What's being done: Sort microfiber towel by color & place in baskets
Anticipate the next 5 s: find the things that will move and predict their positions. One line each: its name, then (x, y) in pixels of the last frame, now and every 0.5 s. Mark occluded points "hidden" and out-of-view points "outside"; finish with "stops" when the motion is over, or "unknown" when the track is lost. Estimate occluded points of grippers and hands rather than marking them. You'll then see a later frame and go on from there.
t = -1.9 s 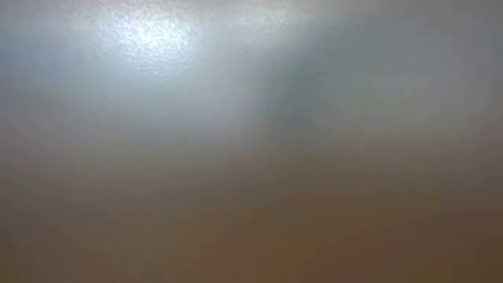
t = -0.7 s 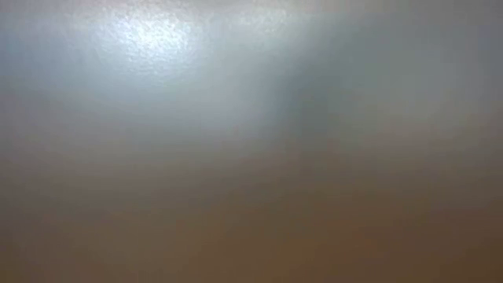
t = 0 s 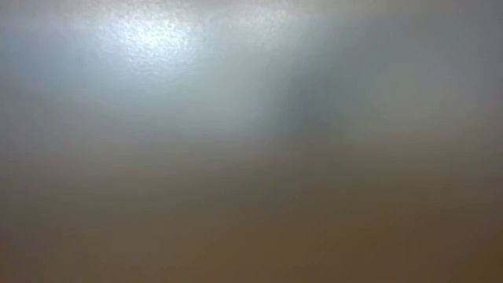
blue microfiber towel: hidden hidden hidden hidden hidden hidden hidden hidden hidden (224, 98) (215, 152)

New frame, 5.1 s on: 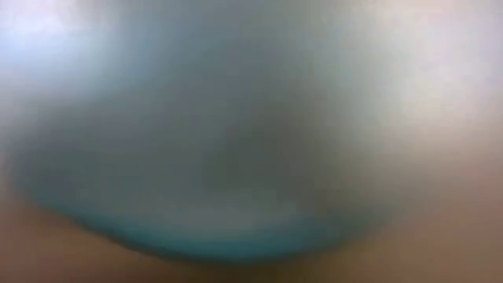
blue microfiber towel: (212, 165) (237, 175) (251, 181) (251, 181) (254, 178) (260, 173) (263, 169) stops

